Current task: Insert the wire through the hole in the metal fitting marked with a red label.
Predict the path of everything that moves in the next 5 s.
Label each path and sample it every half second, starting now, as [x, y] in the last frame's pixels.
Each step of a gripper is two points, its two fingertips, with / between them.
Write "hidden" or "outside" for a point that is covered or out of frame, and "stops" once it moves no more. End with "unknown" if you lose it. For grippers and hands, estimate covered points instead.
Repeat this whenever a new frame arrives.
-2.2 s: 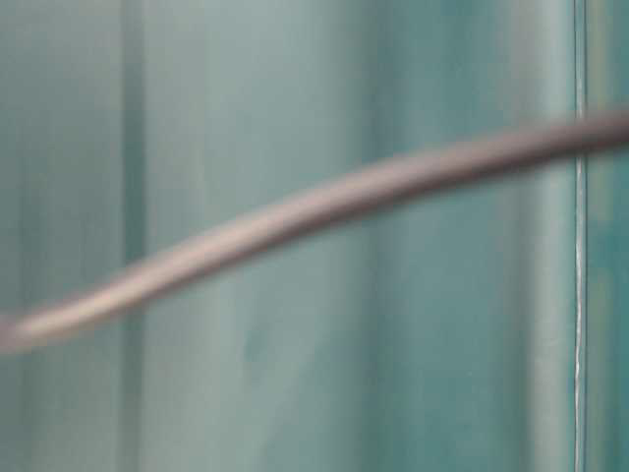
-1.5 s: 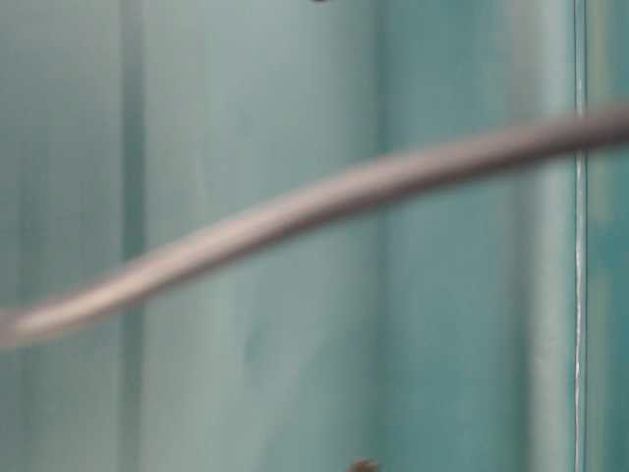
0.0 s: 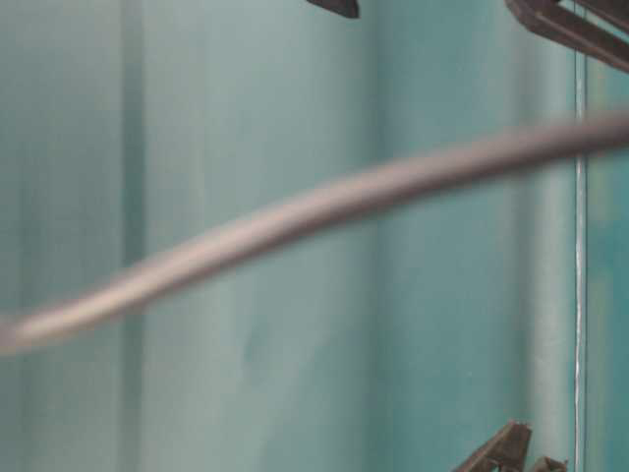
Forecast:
left gripper: [524, 424]/[561, 462] [526, 426]/[563, 463] [526, 426]/[563, 463] [529, 428]/[567, 466] [529, 428]/[567, 466] [529, 428]/[568, 466] [547, 436]/[585, 469] [574, 447]/[605, 470] [627, 461]/[627, 470] outside outside

